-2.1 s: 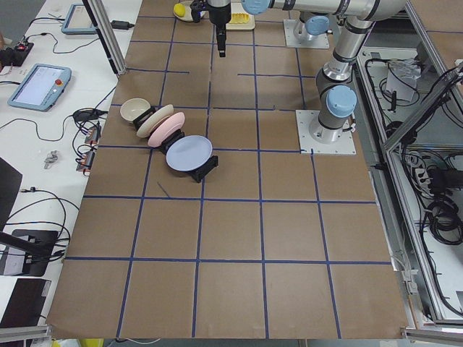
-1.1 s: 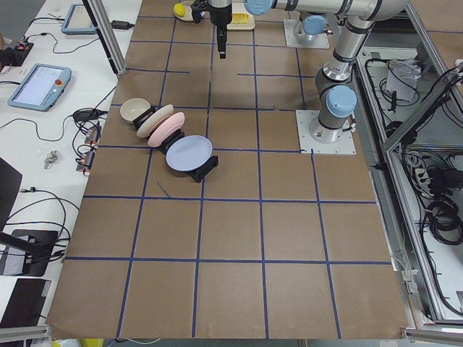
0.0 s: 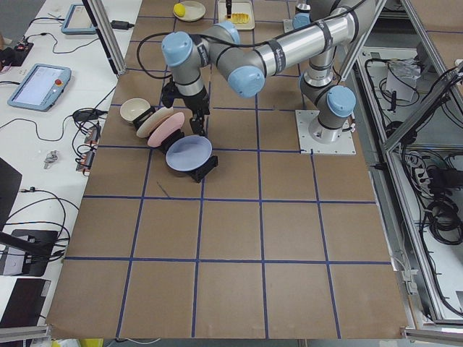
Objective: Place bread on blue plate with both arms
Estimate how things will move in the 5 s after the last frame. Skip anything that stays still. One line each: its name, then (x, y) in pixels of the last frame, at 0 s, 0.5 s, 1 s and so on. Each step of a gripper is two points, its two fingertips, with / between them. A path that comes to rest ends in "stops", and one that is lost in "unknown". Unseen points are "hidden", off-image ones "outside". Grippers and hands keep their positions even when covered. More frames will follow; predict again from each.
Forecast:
blue plate: (189, 153) (189, 153) (189, 153) (189, 153) (189, 152) (195, 144) (205, 123) (214, 95) (216, 77) (213, 68) (211, 68)
left gripper: (200, 138)/(203, 131) (192, 150)/(195, 147) (184, 163)/(188, 163) (178, 172)/(182, 175) (178, 169)/(181, 171) (184, 159)/(186, 161) (194, 137)/(195, 139) (203, 108)/(204, 110) (205, 88)/(206, 90) (201, 77)/(202, 79) (202, 76)/(203, 76)

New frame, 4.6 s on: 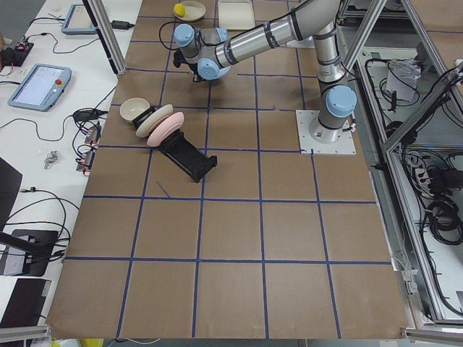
yellow ridged bread: hidden hidden hidden (205, 48) (205, 55) (205, 63) (206, 68) (206, 70) stops
left gripper: (200, 75)/(201, 77) (203, 76)/(203, 76) (205, 78)/(205, 74) (207, 79)/(207, 73) (212, 73)/(212, 67) (217, 67)/(217, 62) (220, 64)/(220, 59) stops
right gripper: outside outside outside (203, 51)/(203, 46) (203, 59)/(203, 54) (203, 67)/(203, 62) (202, 64)/(202, 59) (200, 50)/(200, 45) (197, 36)/(197, 31) outside outside

